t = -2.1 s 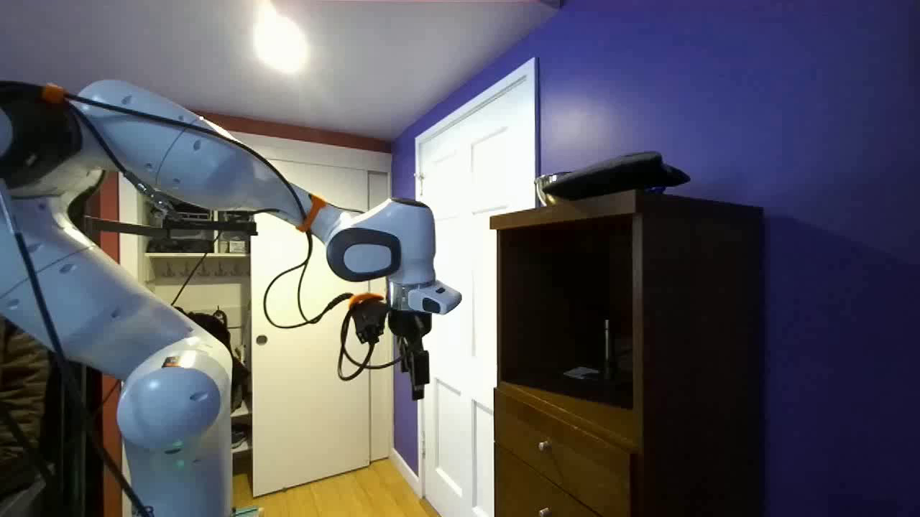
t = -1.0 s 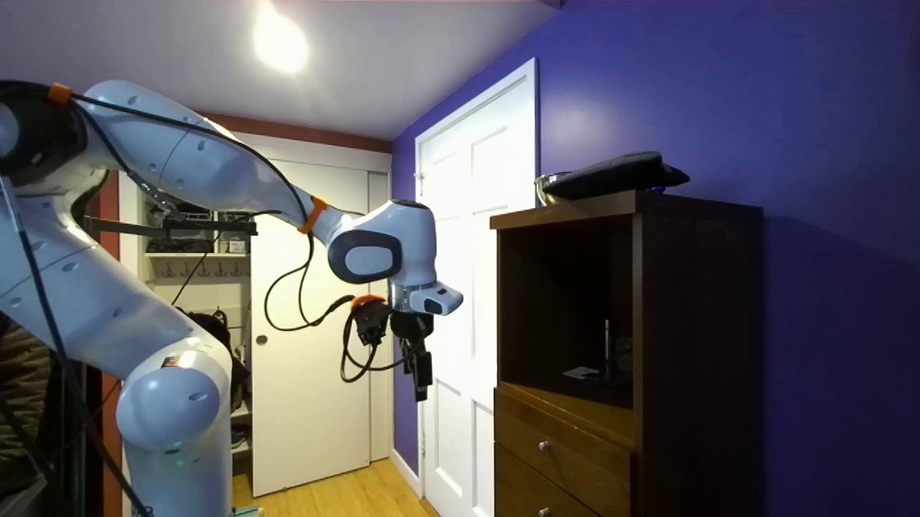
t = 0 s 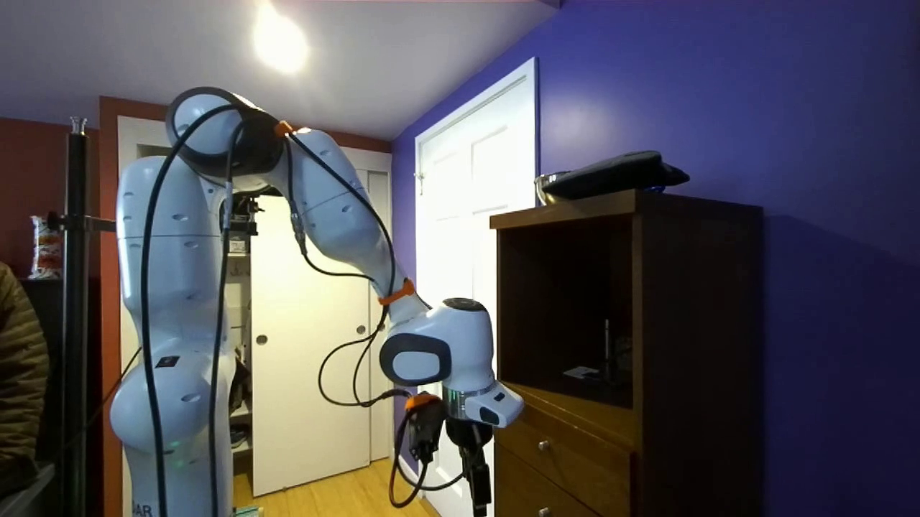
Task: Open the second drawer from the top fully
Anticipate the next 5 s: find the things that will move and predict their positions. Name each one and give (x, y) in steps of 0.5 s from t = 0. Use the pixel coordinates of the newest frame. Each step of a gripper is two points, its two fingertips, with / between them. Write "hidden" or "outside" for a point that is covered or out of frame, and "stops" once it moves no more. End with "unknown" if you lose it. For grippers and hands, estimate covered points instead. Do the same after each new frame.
gripper: (479, 514)/(469, 477) (490, 514)/(474, 481) outside/(495, 507) outside/(512, 508) outside/(524, 516) outside/(504, 494) outside/(507, 492) outside/(527, 505) outside outside outside

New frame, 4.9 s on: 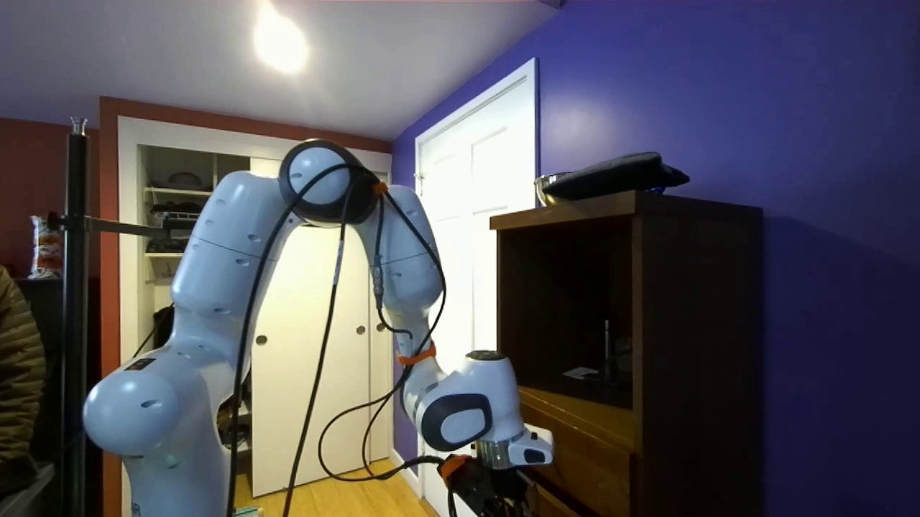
brown wooden drawer: (543, 506) (543, 506) (543, 506) (543, 506) (543, 506) (543, 506) (541, 506) (524, 507) (506, 508) stops
gripper: outside outside outside/(490, 493) outside/(506, 508) outside/(529, 512) outside/(535, 516) outside outside outside (465, 498)/(437, 466) (503, 479)/(476, 453)

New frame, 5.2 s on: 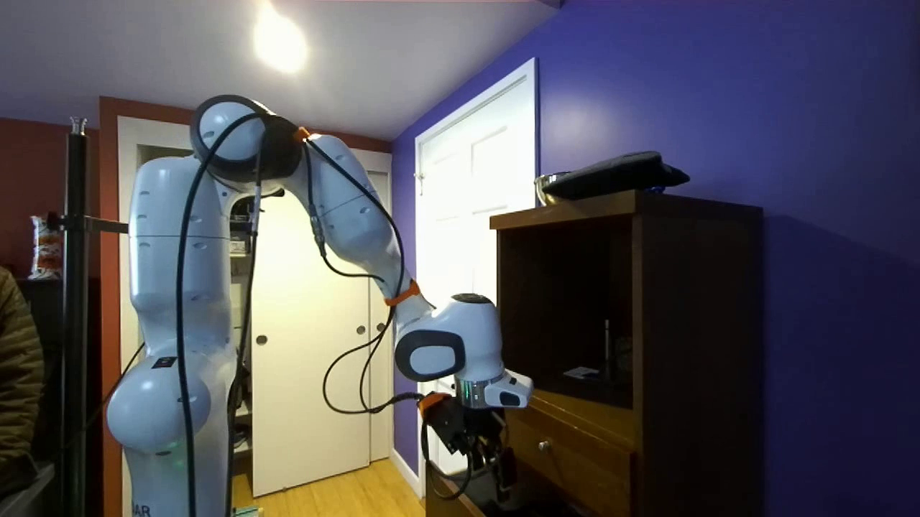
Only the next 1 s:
brown wooden drawer: (500, 508) (496, 510) (482, 513)
gripper: (502, 498)/(479, 469) outside/(467, 501) outside/(446, 505)

